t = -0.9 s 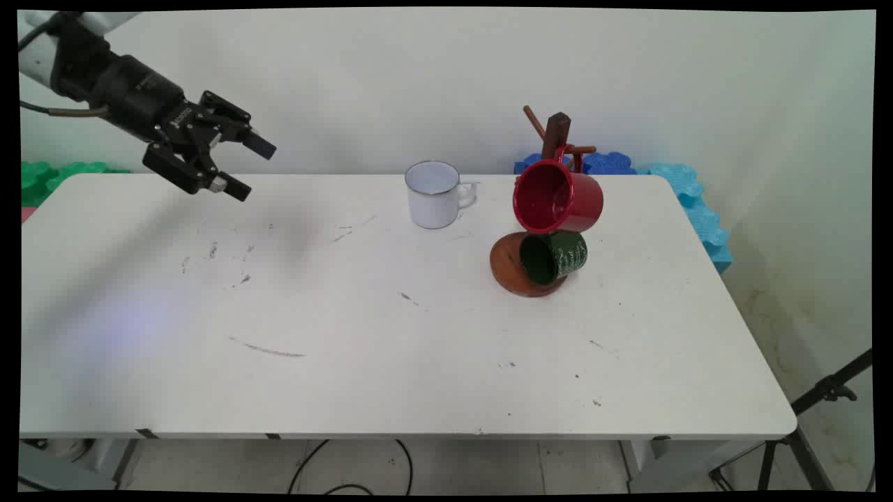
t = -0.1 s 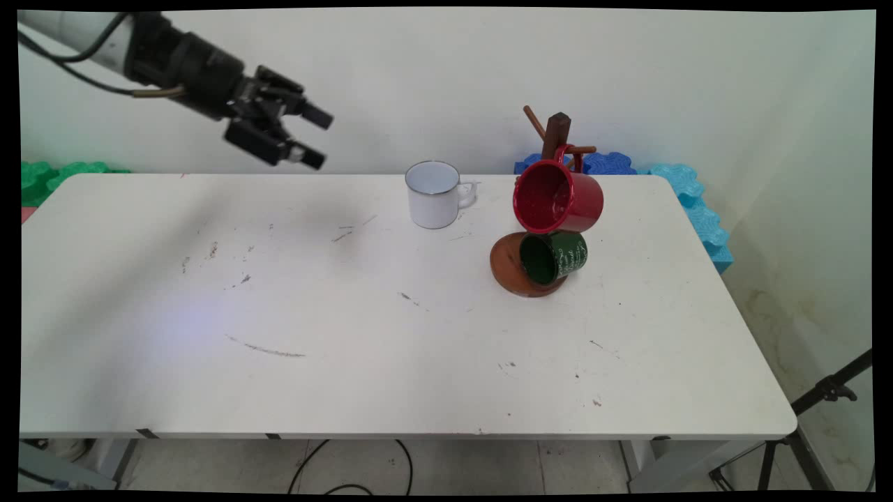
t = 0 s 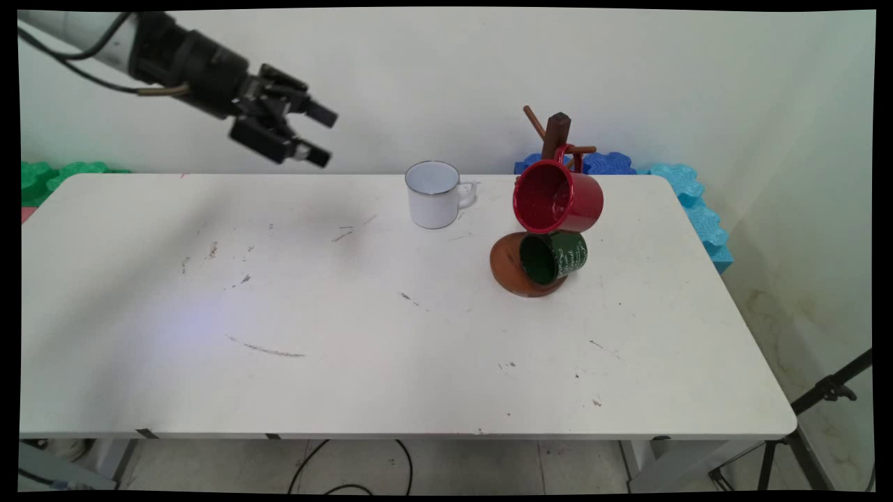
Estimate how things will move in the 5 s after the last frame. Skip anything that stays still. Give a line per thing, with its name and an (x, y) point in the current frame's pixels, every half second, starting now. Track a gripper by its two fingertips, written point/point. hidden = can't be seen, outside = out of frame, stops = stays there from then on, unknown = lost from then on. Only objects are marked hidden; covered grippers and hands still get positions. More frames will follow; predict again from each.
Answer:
red mug: (558, 195) (558, 195) (558, 195) (558, 195) (558, 195) (558, 195) (558, 195) (558, 195) (561, 196) (565, 189) (570, 180)
black robot gripper: (326, 160)/(333, 120) (411, 140)/(401, 102) (472, 141)/(452, 106) (505, 171)/(477, 136) (539, 200)/(504, 164) (565, 216)/(531, 180) (589, 229)/(554, 193) (599, 235)/(565, 198) (598, 231)/(575, 207) (596, 219)/(582, 204) (595, 207)/(588, 200)

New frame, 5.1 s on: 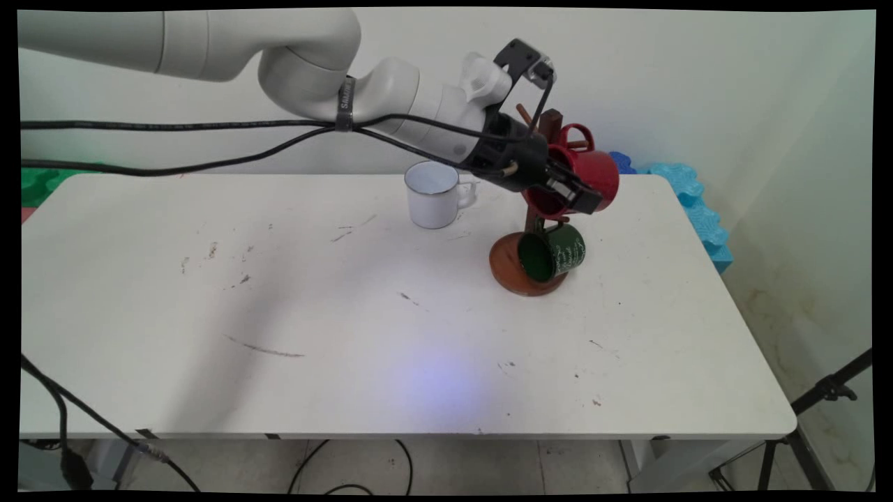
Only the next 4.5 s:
red mug: (572, 177) (586, 161) (589, 158) (579, 164) (556, 170) (489, 176) (418, 185) (377, 196) (371, 209) (375, 218)
dark green mug: (551, 251) (557, 243) (569, 240) stops
black robot gripper: (597, 204)/(592, 198) (608, 189)/(602, 184) (609, 188)/(604, 182) (597, 195)/(591, 190) (568, 202)/(563, 196) (492, 207)/(489, 199) (417, 214)/(416, 206) (373, 224)/(373, 217) (364, 235)/(366, 228) (367, 243)/(368, 236)

